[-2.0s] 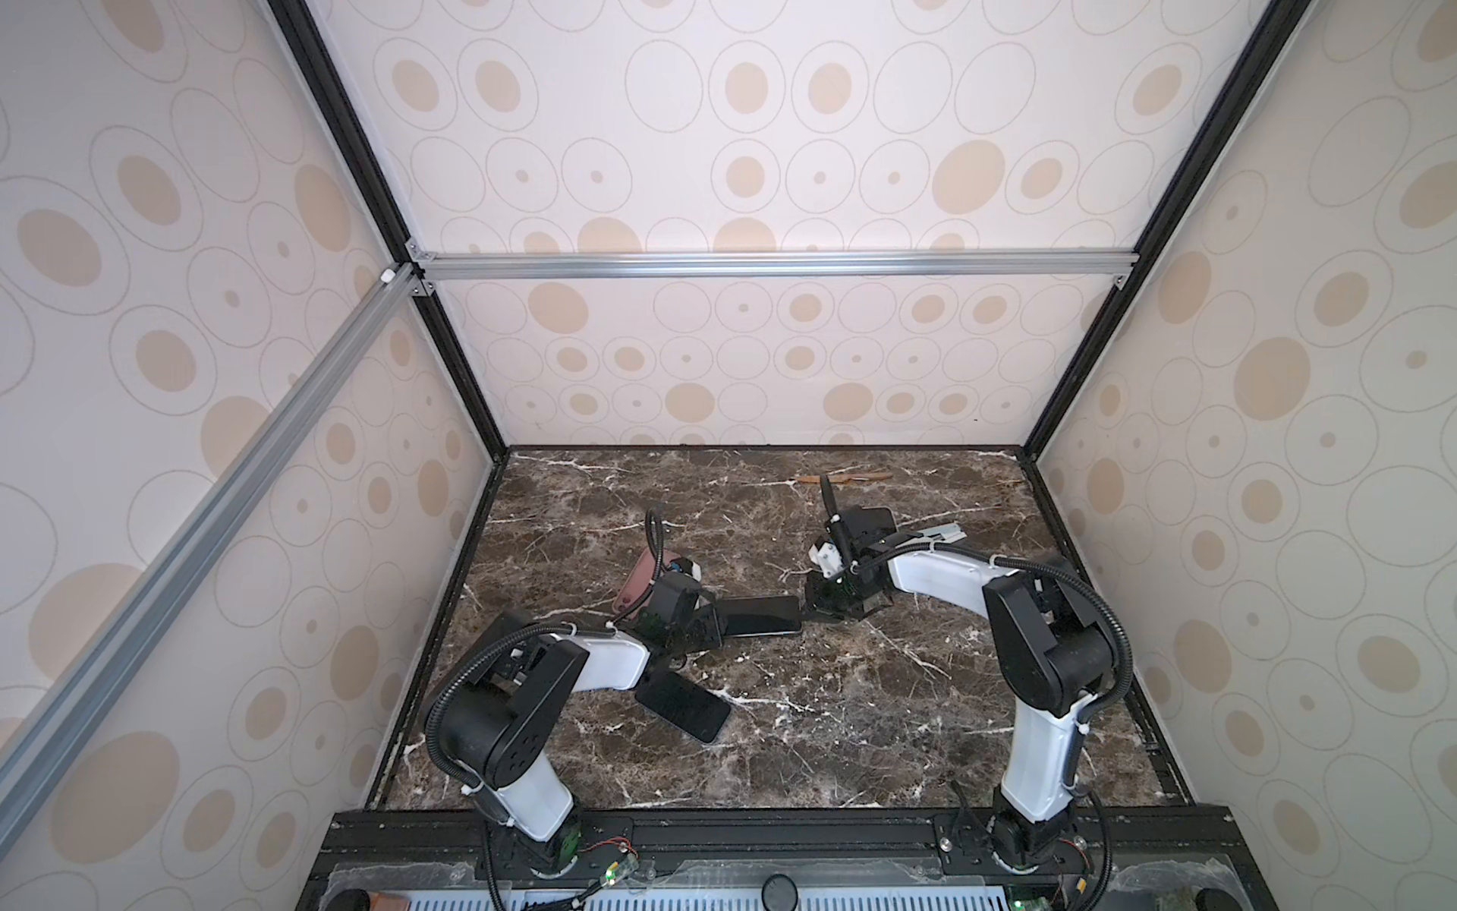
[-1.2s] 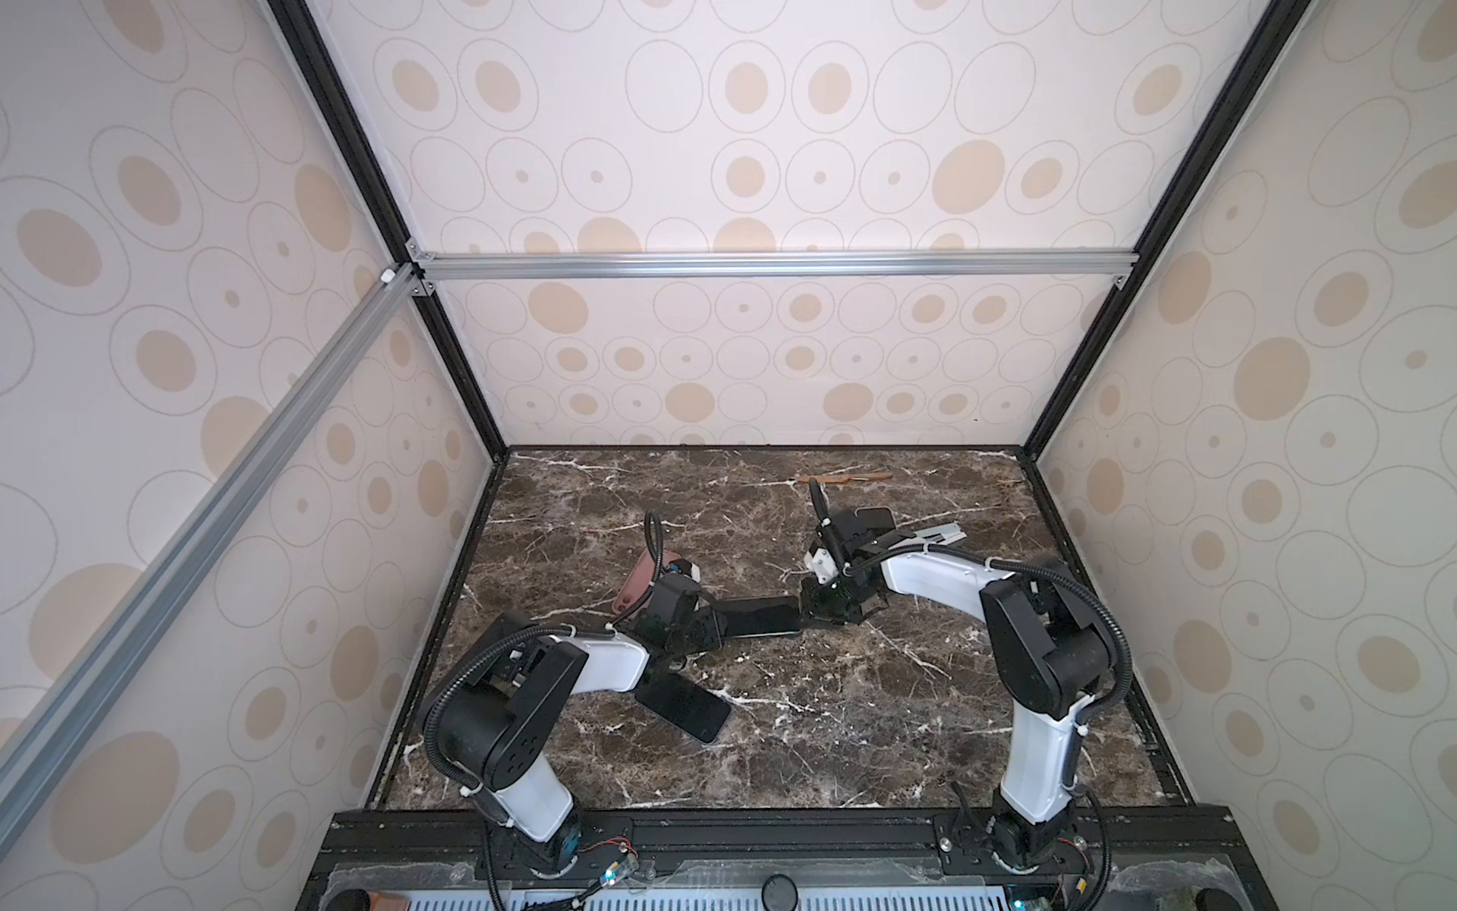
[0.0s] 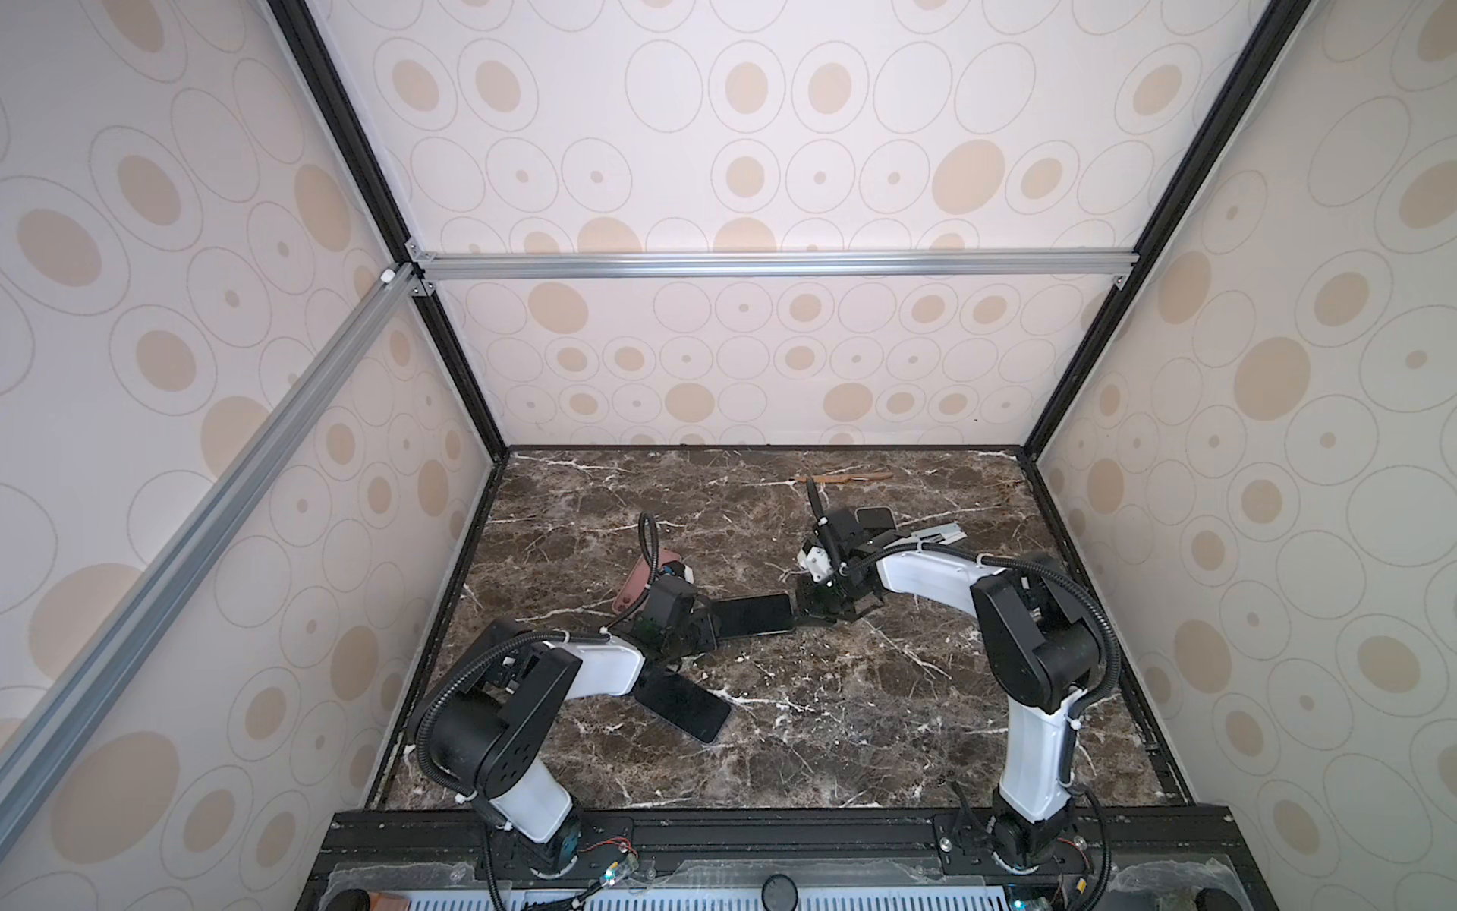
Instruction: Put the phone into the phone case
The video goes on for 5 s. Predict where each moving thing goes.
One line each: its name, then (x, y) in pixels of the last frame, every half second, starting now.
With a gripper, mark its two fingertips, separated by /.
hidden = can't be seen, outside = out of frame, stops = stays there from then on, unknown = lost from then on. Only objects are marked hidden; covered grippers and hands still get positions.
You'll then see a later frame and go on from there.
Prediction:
robot's left gripper: (713, 627)/(722, 625) (712, 627)/(721, 624) (696, 607)/(710, 602) (691, 582)/(708, 579) (687, 584)/(702, 580) (688, 587)/(700, 584) (693, 600)/(705, 596) (696, 604)/(708, 600) (699, 606)/(710, 603) stops
robot's right gripper: (794, 631)/(794, 632) (794, 632)/(795, 632) (804, 619)/(810, 618) (792, 570)/(804, 570) (793, 574)/(808, 574) (790, 569)/(804, 569) (783, 591)/(796, 592) (783, 590)/(795, 590) (783, 593)/(792, 594) (785, 607)/(790, 608) (787, 605)/(794, 605)

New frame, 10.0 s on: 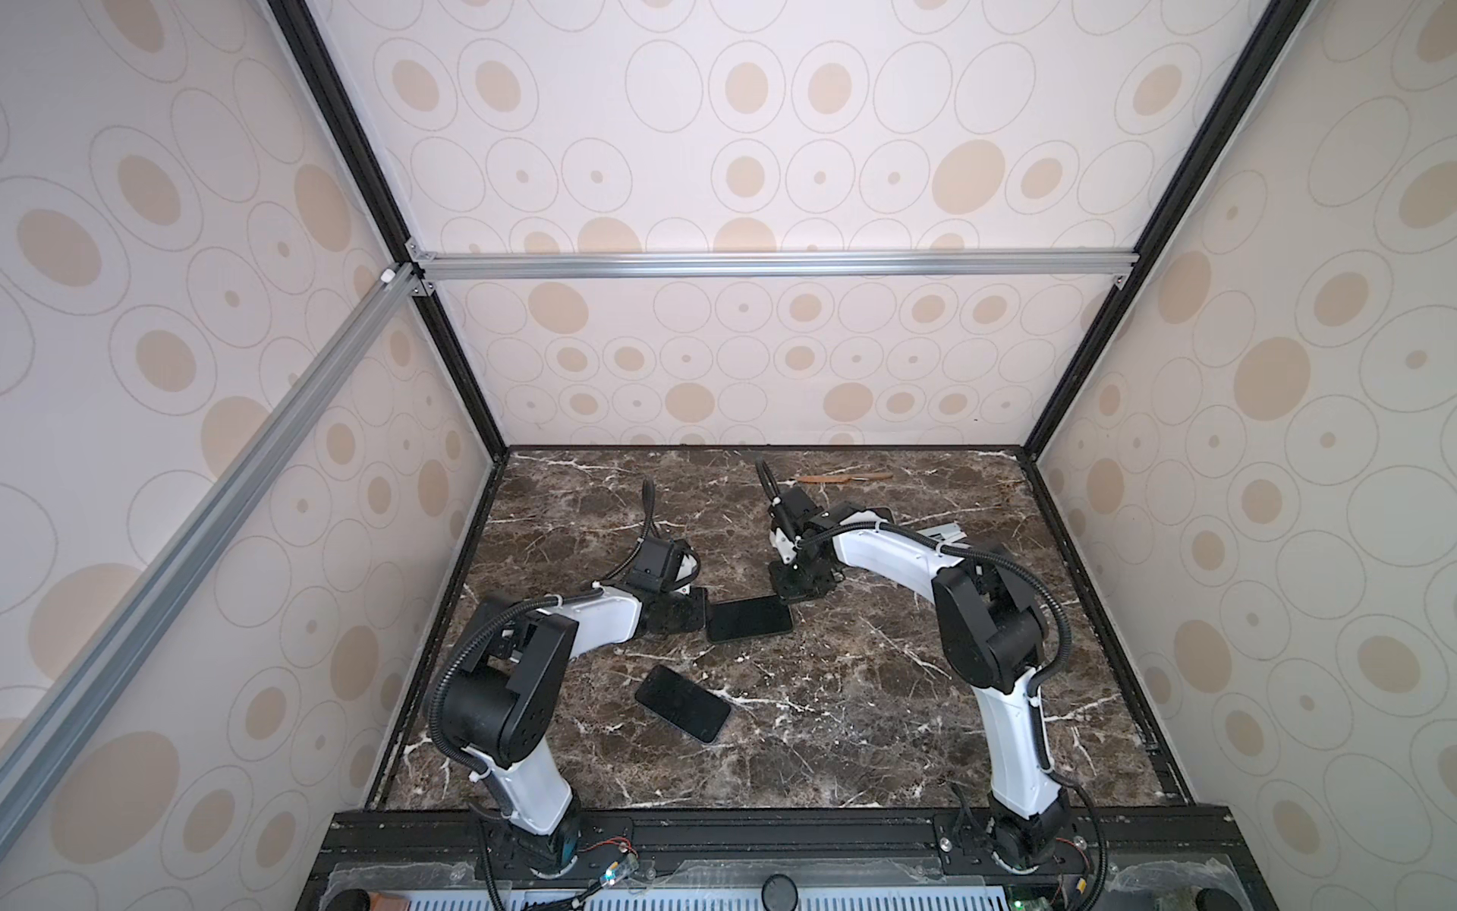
robot's left gripper: (709, 615)/(714, 614) (709, 614)/(714, 613) (701, 597)/(710, 596) (683, 549)/(699, 550) (653, 539)/(673, 538) stops
robot's right gripper: (782, 604)/(786, 603) (783, 611)/(786, 610) (765, 614)/(779, 608) (734, 619)/(756, 578) (734, 654)/(736, 606) (734, 653)/(735, 605) (737, 636)/(744, 594) stops

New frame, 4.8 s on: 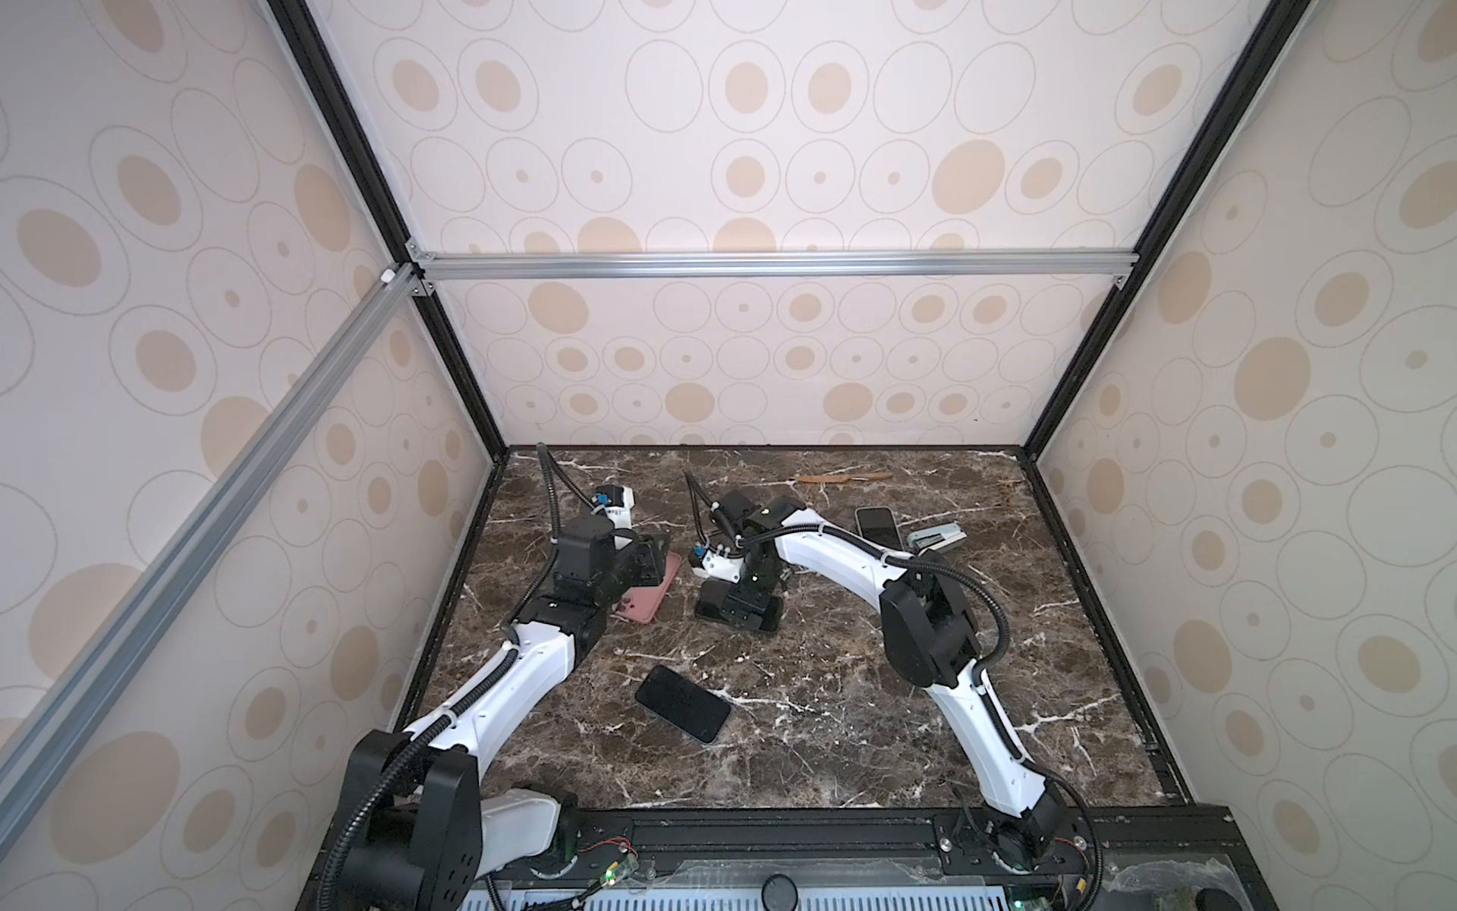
black phone in black case: (740, 606) (742, 601) (829, 553) stops
bare black phone: (683, 701) (683, 701) (683, 701) (683, 701) (683, 701) (683, 701) (682, 704) (681, 708) (688, 707) (712, 700) (719, 696)
robot's left gripper: (648, 538)/(667, 536) (647, 538)/(667, 536) (645, 537)/(665, 534) (644, 534)/(664, 532) (627, 526)/(649, 523) (586, 576)/(611, 572) (553, 589)/(580, 583) (552, 593)/(579, 587) (555, 593)/(582, 587) (589, 599)/(614, 595) (620, 595)/(644, 591)
robot's right gripper: (736, 627)/(753, 586) (742, 619)/(761, 591) (811, 565)/(845, 559) (804, 558)/(847, 560) (794, 541)/(844, 536) (681, 665)/(718, 617) (686, 738)/(715, 686) (693, 742)/(718, 697) (694, 736)/(717, 700) (722, 722)/(746, 688) (724, 716)/(750, 679)

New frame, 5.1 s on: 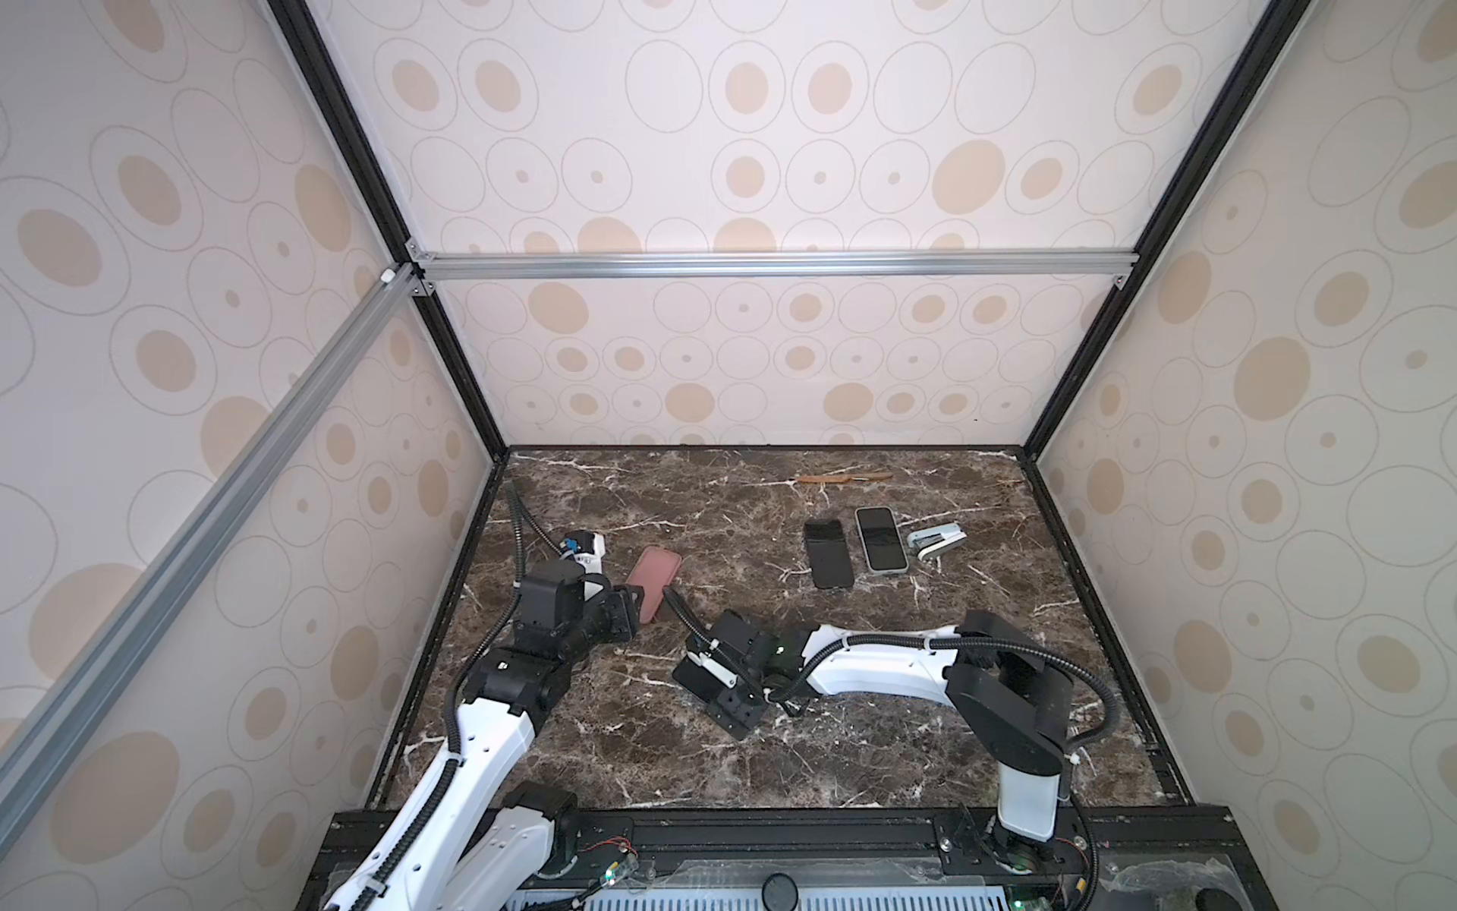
bare black phone: (719, 695) (717, 690) (718, 673) (719, 657) (719, 640) (716, 571) (712, 501) (708, 472) (723, 471) (784, 466) (809, 480)
robot's left gripper: (618, 594)/(642, 590) (613, 595)/(637, 591) (630, 608)/(654, 604) (667, 611)/(688, 608) (695, 616)/(697, 615) (697, 583)/(698, 583) (682, 496)/(683, 497) (674, 481)/(674, 482) (666, 474)/(670, 484) (629, 497)/(641, 491) (657, 569)/(671, 562)
robot's right gripper: (718, 720)/(748, 678) (709, 710)/(732, 678) (721, 708)/(744, 675) (714, 672)/(738, 637) (707, 653)/(730, 614) (711, 605)/(750, 557) (768, 493)/(782, 470) (747, 472)/(746, 468) (741, 484)/(740, 482) (811, 471)/(814, 469) (837, 490)/(840, 488)

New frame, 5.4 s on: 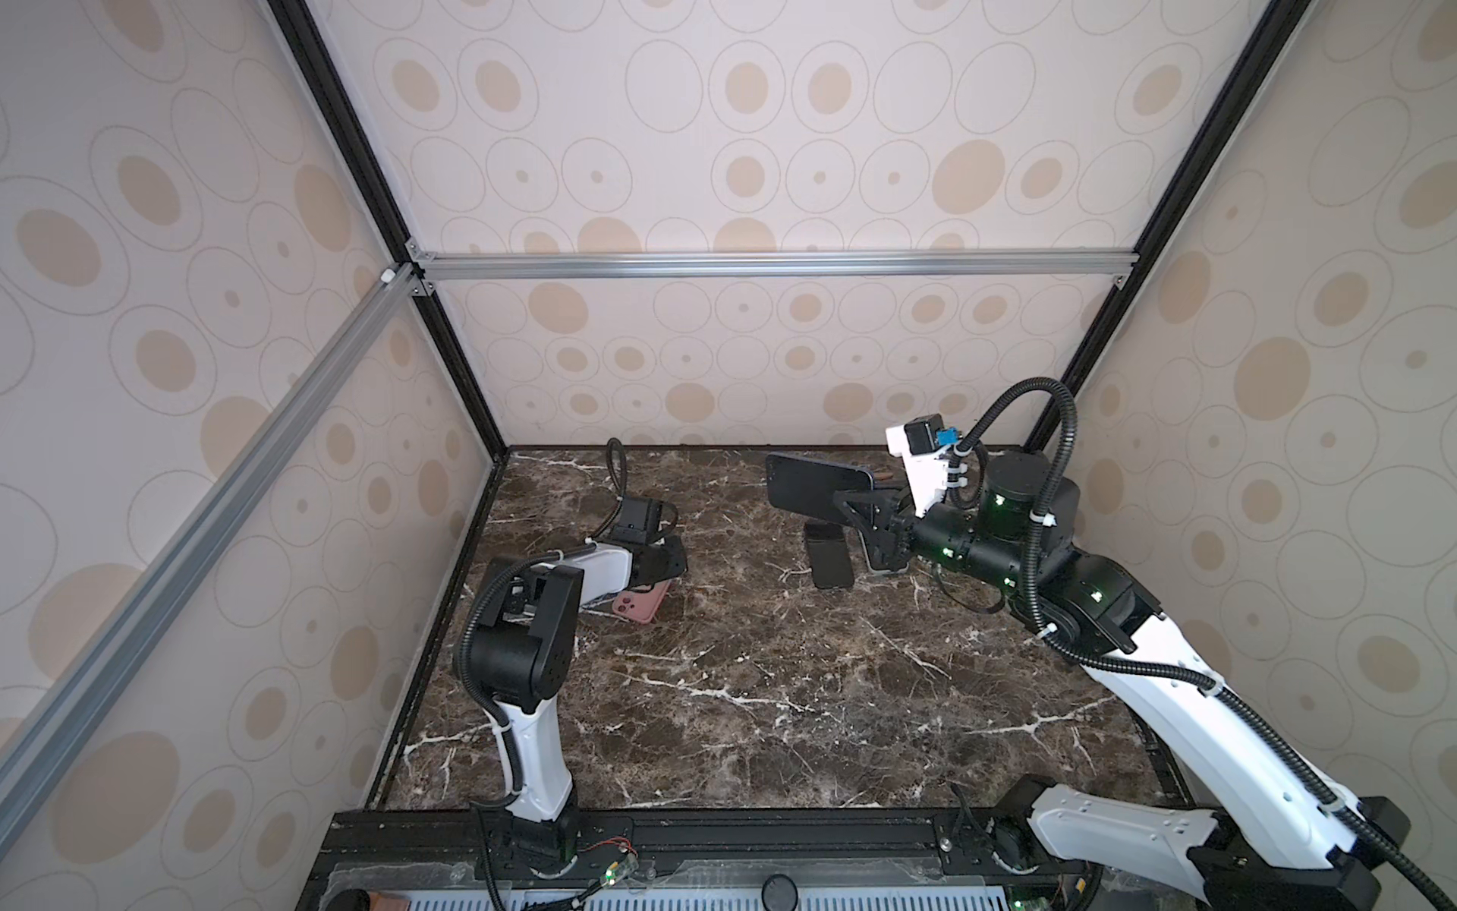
bare black phone: (817, 490) (820, 490) (820, 501) (813, 510) (778, 550) (745, 600) (727, 597) (719, 601) (718, 608) (725, 618) (732, 629)
pink phone case: (646, 588) (676, 594) hidden (710, 619) (708, 619) (708, 619) (708, 620) (708, 621) (709, 627) (710, 639) (712, 651)
robot's left gripper: (672, 562)/(687, 556) (716, 577)/(731, 575) (747, 639)/(763, 642) (732, 604)/(750, 608) (653, 609)/(672, 604) (643, 605)/(661, 597) (658, 602)/(674, 594) (664, 611)/(679, 603) (666, 622)/(681, 614) (683, 641)/(699, 633) (667, 626)/(683, 618)
robot's right gripper: (838, 496)/(841, 493) (839, 497)/(842, 495) (840, 506)/(843, 504) (832, 514)/(835, 512) (788, 547)/(791, 547) (751, 599)/(754, 601) (736, 595)/(738, 597) (726, 598)/(729, 599) (727, 608)/(729, 610) (741, 626)/(744, 628) (744, 627)/(746, 628)

